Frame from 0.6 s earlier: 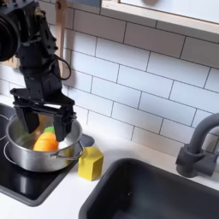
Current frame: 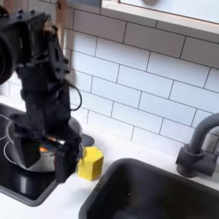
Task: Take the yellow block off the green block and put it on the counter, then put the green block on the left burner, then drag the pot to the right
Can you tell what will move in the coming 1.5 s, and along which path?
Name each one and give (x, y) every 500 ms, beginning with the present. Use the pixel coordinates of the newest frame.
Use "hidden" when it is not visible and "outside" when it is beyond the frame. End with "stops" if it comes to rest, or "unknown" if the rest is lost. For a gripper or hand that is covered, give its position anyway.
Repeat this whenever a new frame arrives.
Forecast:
gripper: (47, 163) (26, 186) (9, 191) (1, 196)

